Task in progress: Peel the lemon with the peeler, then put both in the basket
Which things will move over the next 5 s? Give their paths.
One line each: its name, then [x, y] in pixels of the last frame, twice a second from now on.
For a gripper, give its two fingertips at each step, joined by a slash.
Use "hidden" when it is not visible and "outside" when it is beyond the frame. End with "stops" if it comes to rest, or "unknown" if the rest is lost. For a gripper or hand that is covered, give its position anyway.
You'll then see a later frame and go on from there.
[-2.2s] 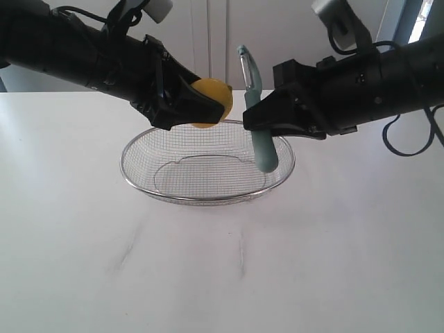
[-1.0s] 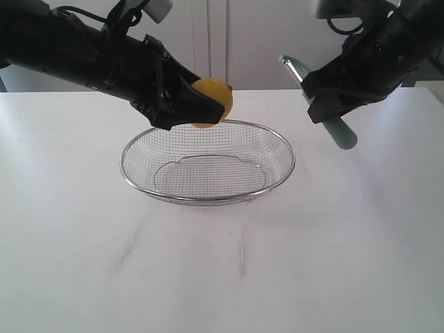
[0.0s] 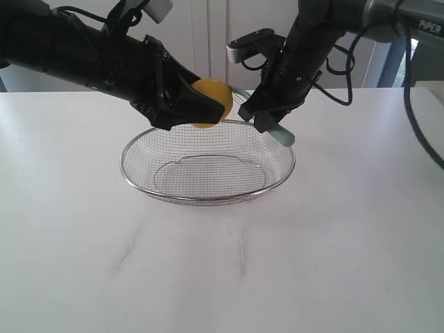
yellow lemon: [210, 103] [210, 103] [210, 103] [210, 103] [210, 103] [210, 103] [210, 103] [210, 103] [210, 103] [210, 103] [156, 112]
teal peeler: [258, 116] [245, 132] [235, 145] [232, 151] [216, 177] [215, 177] stops
robot's left gripper: [205, 92]/[224, 114] [205, 92]/[224, 114] [205, 92]/[224, 114] [205, 92]/[224, 114] [205, 92]/[224, 114] [205, 92]/[224, 114] [205, 92]/[224, 114] [205, 92]/[224, 114] [205, 92]/[224, 114] [205, 94]/[225, 112] [160, 112]/[185, 128]
robot's right gripper: [258, 129]/[268, 123] [243, 146]/[253, 141] [234, 162]/[244, 157] [234, 161]/[245, 155] [229, 163]/[249, 152] [230, 143]/[249, 134] [242, 131]/[242, 131] [306, 123]/[306, 123] [385, 119]/[385, 119] [391, 120]/[391, 120] [391, 120]/[391, 120]

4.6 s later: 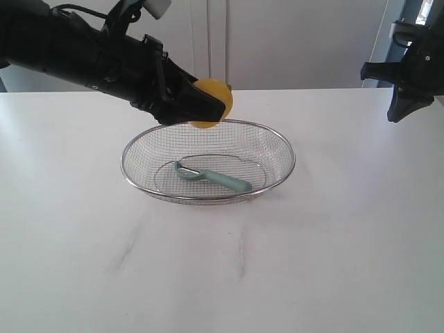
yellow lemon: [210, 103] [142, 114] [144, 127] [147, 141] [155, 158] [159, 163] [161, 168] stops
robot's left gripper: [204, 94]/[226, 112] [137, 107]/[164, 125] [119, 126]/[152, 138] [143, 135]/[177, 145] [144, 156]/[177, 167] [148, 159]/[181, 169] [142, 158]/[186, 170] [137, 143]/[180, 154] [116, 124]/[119, 125] [56, 126]/[59, 127] [35, 108]/[38, 108]

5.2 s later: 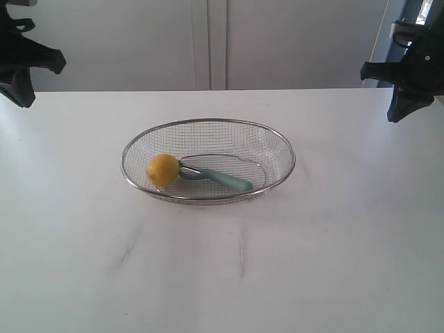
robot's left gripper: [24, 103]/[28, 103] [23, 101]/[26, 101] [13, 75]/[16, 75] outside outside outside outside outside stops
robot's right gripper: [391, 120]/[391, 120] [391, 120]/[391, 120] [391, 120]/[391, 120] [391, 120]/[391, 120] [391, 120]/[391, 120] [391, 120]/[391, 120] [391, 120]/[391, 120] [391, 120]/[391, 120] [390, 114]/[390, 114] [390, 113]/[391, 113] [420, 42]/[420, 42]

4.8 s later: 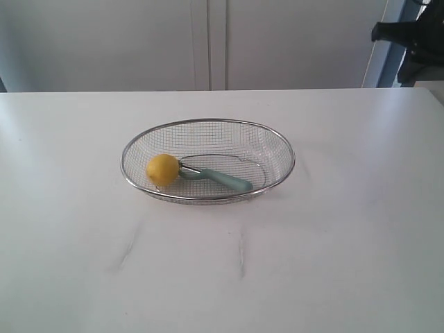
robot's right gripper: [401, 83]/[401, 83] outside outside outside outside outside outside outside stops

